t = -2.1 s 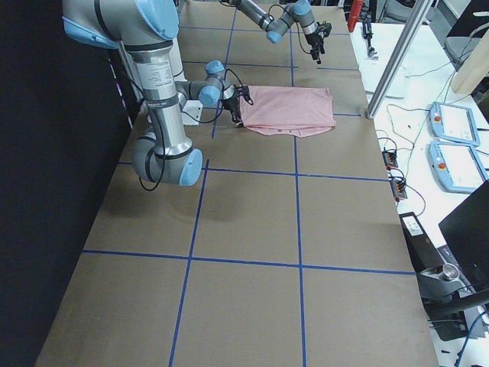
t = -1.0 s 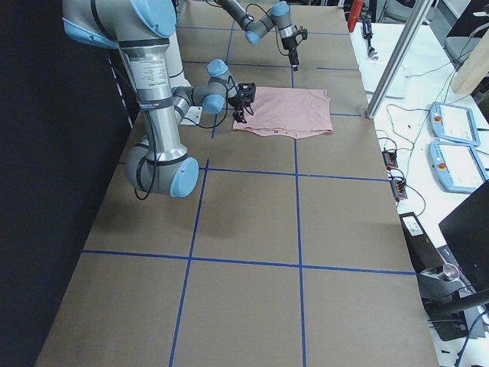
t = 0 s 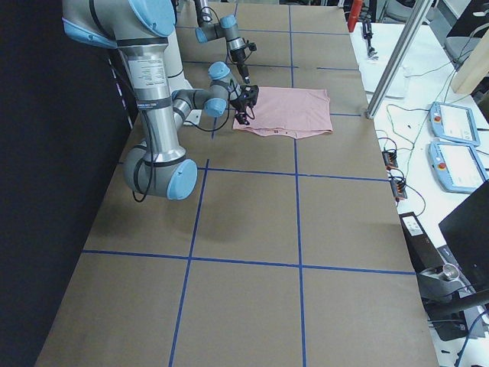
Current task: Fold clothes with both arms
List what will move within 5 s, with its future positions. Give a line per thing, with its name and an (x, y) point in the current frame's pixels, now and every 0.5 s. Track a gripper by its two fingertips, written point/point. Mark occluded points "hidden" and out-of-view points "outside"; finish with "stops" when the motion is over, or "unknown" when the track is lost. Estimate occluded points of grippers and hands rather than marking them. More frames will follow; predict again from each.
robot's right gripper: (252, 109)/(249, 124) (252, 109)/(249, 124) (252, 109)/(249, 124) (252, 109)/(248, 125) (252, 111)/(245, 123) (250, 113)/(242, 123) (247, 117)/(239, 125) (245, 118)/(237, 126) (244, 120)/(238, 126) (244, 120)/(238, 125) (242, 121)/(241, 122)

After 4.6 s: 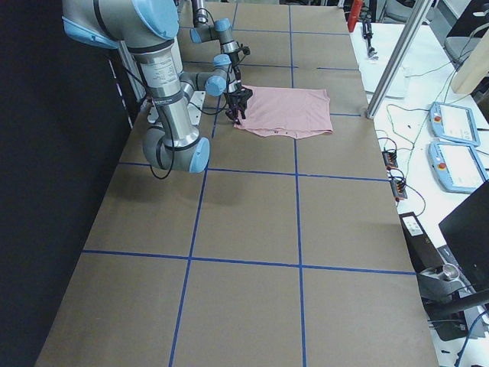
pink shirt: (284, 111) (284, 110) (283, 109) (266, 109) (257, 110) (260, 112) (262, 113) stops
robot's left gripper: (240, 88)/(240, 88) (240, 88)/(240, 88) (237, 80)/(237, 80) (222, 54)/(222, 54) (229, 64)/(229, 64) (253, 69)/(253, 70) (276, 78)/(276, 78) (282, 83)/(282, 83) (281, 78)/(281, 83) (281, 72)/(281, 79) (281, 71)/(280, 79)
robot's right gripper: (244, 119)/(239, 125) (242, 121)/(241, 122) (242, 113)/(241, 114) (225, 96)/(225, 97) (237, 101)/(237, 102) (265, 110)/(264, 110) (274, 117)/(274, 117) (275, 119)/(275, 120) (278, 113)/(274, 120) (269, 104)/(266, 115) (274, 116)/(272, 126)

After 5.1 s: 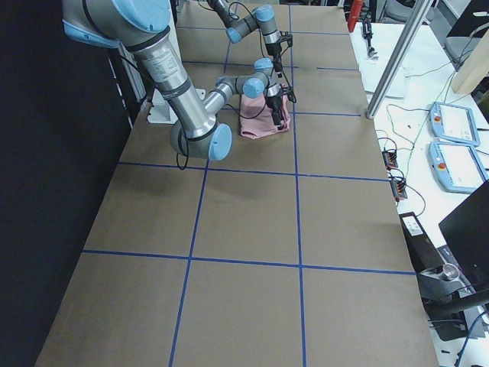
robot's left gripper: (281, 71)/(280, 79) (280, 73)/(279, 80) (276, 86)/(277, 94) (285, 81)/(284, 90) (302, 60)/(300, 71) (302, 58)/(299, 67) (304, 38)/(299, 47) (302, 4)/(294, 13) outside/(281, 7) outside/(272, 6) outside
robot's right gripper: (280, 120)/(279, 129) (310, 135)/(311, 144) (314, 128)/(316, 139) (314, 129)/(315, 140) (312, 132)/(314, 143) (313, 139)/(315, 152) (320, 170)/(326, 186) (308, 217)/(314, 240) (277, 246)/(278, 272) (259, 240)/(258, 266) (251, 229)/(250, 255)

